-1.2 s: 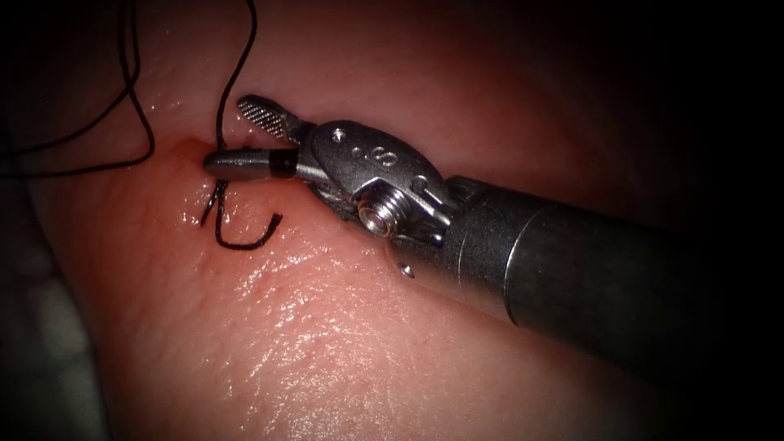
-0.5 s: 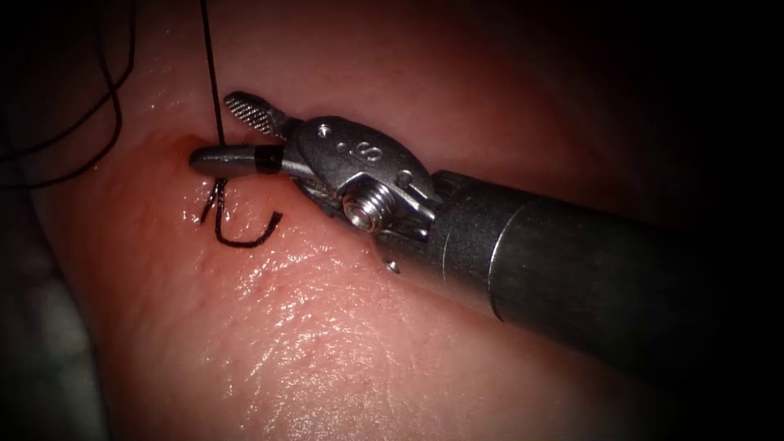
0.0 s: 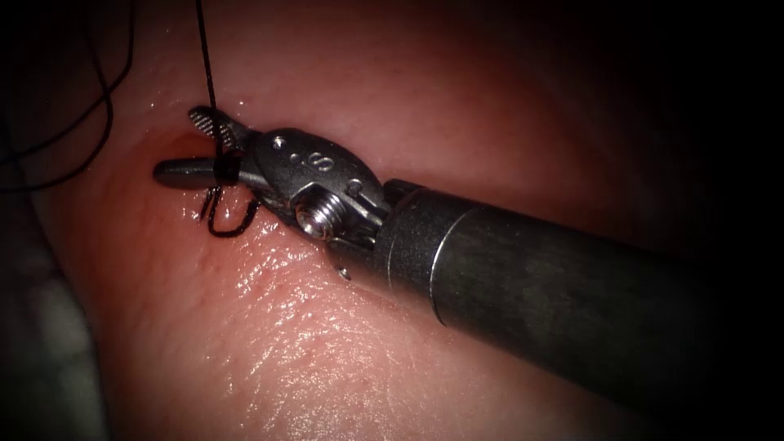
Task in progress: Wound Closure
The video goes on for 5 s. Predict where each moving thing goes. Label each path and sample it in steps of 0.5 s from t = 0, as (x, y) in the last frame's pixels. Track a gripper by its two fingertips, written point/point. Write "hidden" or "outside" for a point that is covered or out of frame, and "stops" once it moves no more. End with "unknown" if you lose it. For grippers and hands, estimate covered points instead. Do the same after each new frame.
black suture thread: (113, 98) (113, 98) (113, 98) (113, 97) (115, 93) (118, 93) (165, 209) (212, 325) (186, 306) (155, 263) (161, 274)
left gripper: outside outside outside outside outside outside outside (593, 387)/(583, 426) outside (488, 421)/(485, 439) (471, 406)/(458, 439)
right gripper: (190, 111)/(154, 172) (184, 99)/(146, 159) (160, 108)/(142, 137) (163, 107)/(148, 131) (207, 89)/(170, 149) (339, 94)/(306, 154) (408, 89)/(376, 146) (477, 83)/(445, 137) (505, 80)/(474, 133) (505, 81)/(473, 134) (501, 85)/(469, 138)

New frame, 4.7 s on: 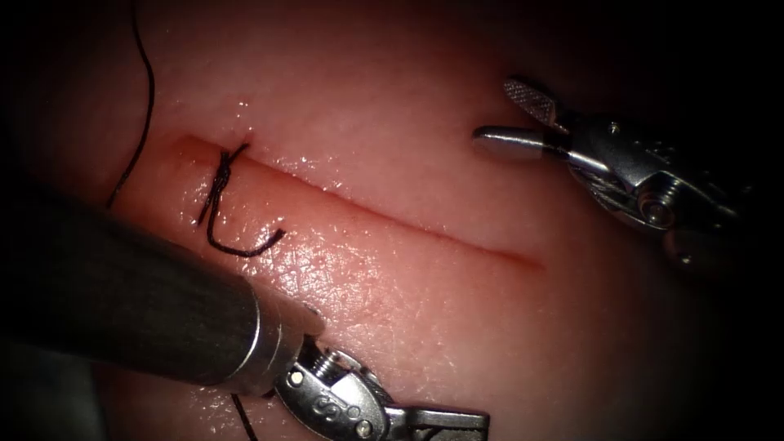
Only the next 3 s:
black suture thread: (154, 263) (165, 281) (172, 292) (147, 236) stops
left gripper: (488, 421)/(485, 439) (460, 396)/(441, 439) (437, 365)/(404, 439) (396, 323)/(350, 429) (323, 272)/(290, 385) (296, 259)/(267, 387) (279, 251)/(254, 388)
right gripper: (505, 82)/(473, 135) (499, 87)/(466, 140) (494, 93)/(459, 148) (492, 94)/(458, 149) (488, 89)/(453, 143) stops

